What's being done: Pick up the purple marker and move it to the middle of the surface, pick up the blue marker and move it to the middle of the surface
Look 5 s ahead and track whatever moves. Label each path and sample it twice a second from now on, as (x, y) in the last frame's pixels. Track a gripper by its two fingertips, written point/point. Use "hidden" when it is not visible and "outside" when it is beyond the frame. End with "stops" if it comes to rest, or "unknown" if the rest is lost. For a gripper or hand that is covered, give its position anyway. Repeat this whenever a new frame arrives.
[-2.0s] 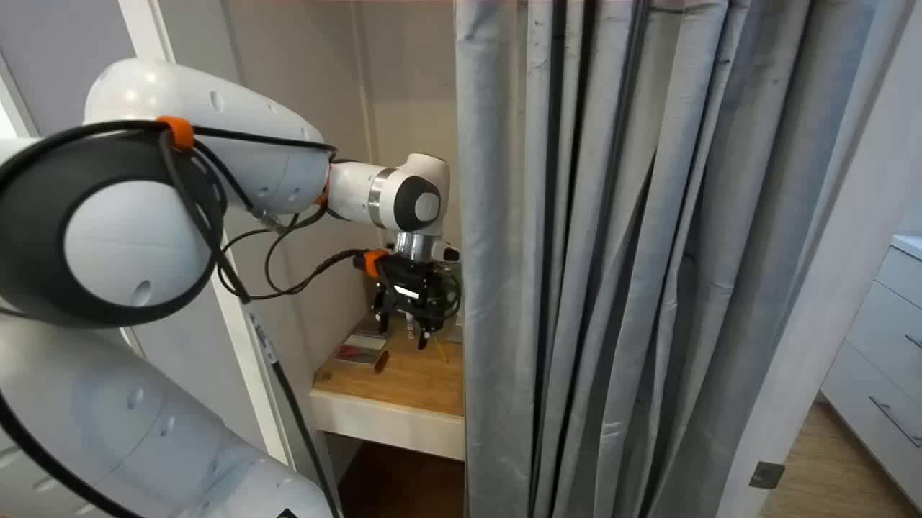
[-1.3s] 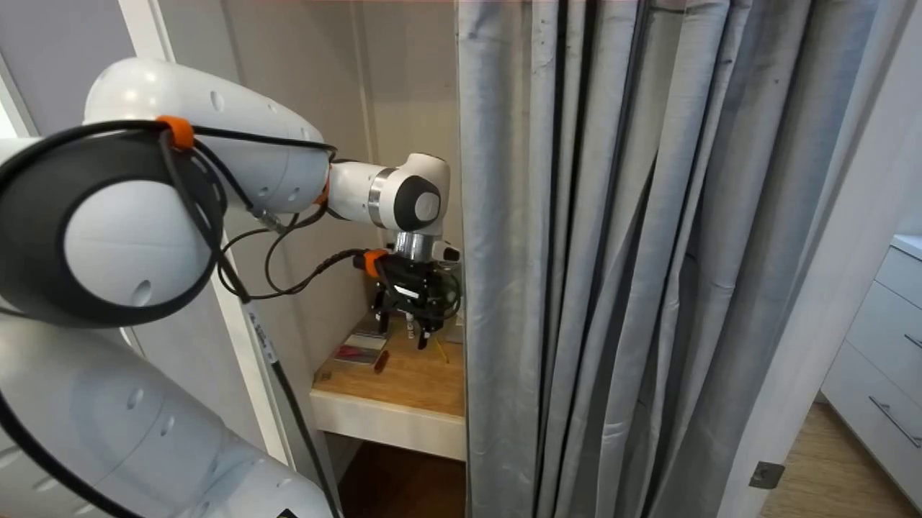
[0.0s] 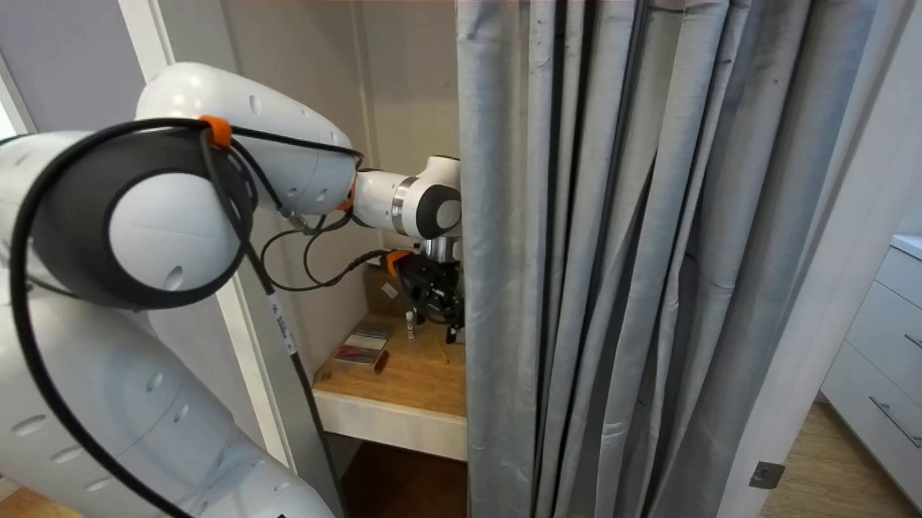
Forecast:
gripper: (451, 341)/(423, 325) (456, 338)/(442, 320) (458, 339)/(445, 321) (467, 341)/(454, 323) (512, 359)/(493, 339) (542, 388)/(519, 365) (560, 406)/(534, 384) (564, 407)/(537, 385) (578, 408)/(550, 388) stops

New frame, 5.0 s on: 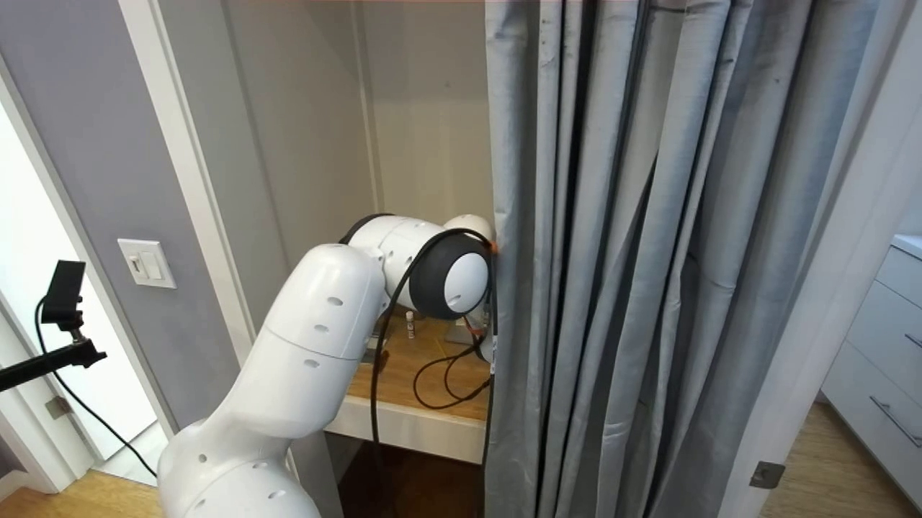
gripper: (580, 412)/(551, 394) (582, 413)/(553, 397) (583, 414)/(556, 401) (583, 415)/(562, 406) (579, 417)/(568, 412) (576, 415)/(570, 412) (578, 399)/(571, 396) (528, 365)/(521, 361) (488, 349)/(482, 346) (484, 347)/(478, 344) (468, 348)/(462, 346)

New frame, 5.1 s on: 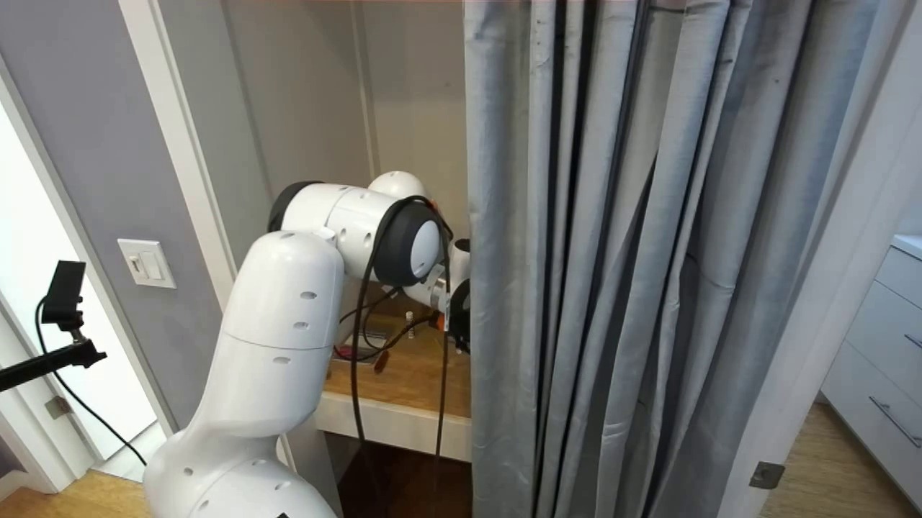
gripper: (465, 348)/(459, 346) (459, 349)/(453, 348) (468, 361)/(462, 360) (473, 361)/(462, 359) (483, 353)/(459, 349) (500, 369)/(473, 361) (514, 382)/(488, 372) (542, 390)/(519, 381) (565, 395)/(548, 389) (581, 393)/(565, 388) (602, 400)/(584, 393)

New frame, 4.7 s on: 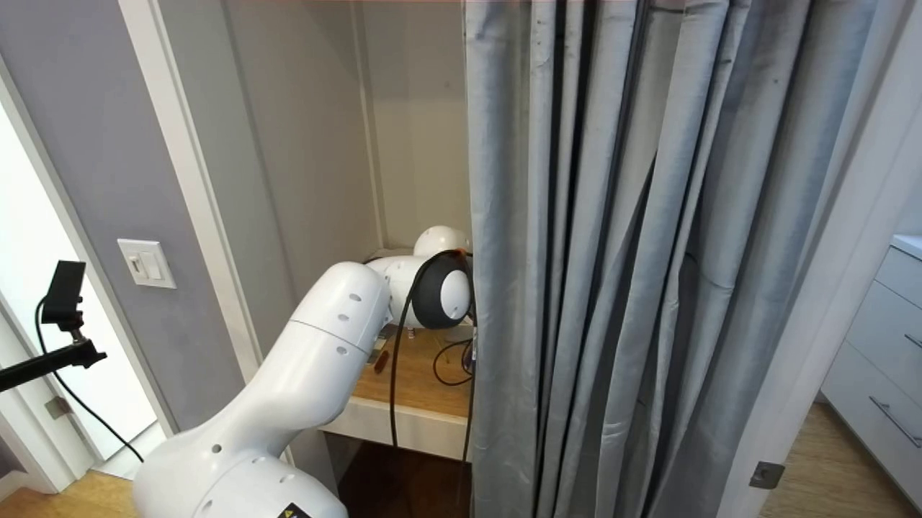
gripper: (589, 395)/(572, 390) (606, 403)/(588, 396) (610, 410)/(596, 405) (610, 410)/(599, 406) (604, 407)/(601, 405) (599, 403)/(594, 401) (595, 402)/(587, 396) (592, 398)/(587, 395) (583, 378)/(578, 375) (534, 345)/(528, 343) (517, 338)/(511, 336)

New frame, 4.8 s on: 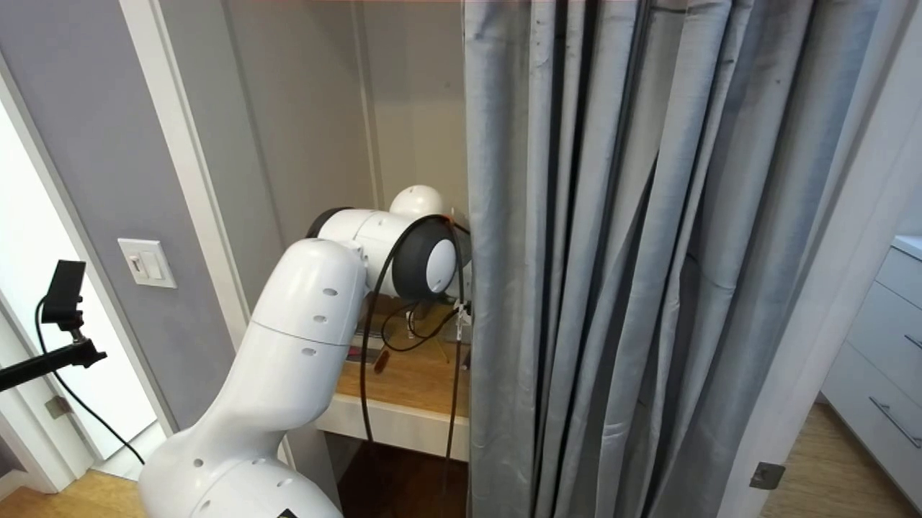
gripper: (513, 337)/(507, 335) (516, 338)/(511, 337) (498, 345)/(493, 344) (488, 350)/(482, 349) (486, 353)/(481, 352) (488, 355)/(482, 354) (489, 354)/(482, 352) (496, 349)/(479, 346) (500, 341)/(485, 338) (497, 332)/(470, 328) (486, 335)/(456, 330)

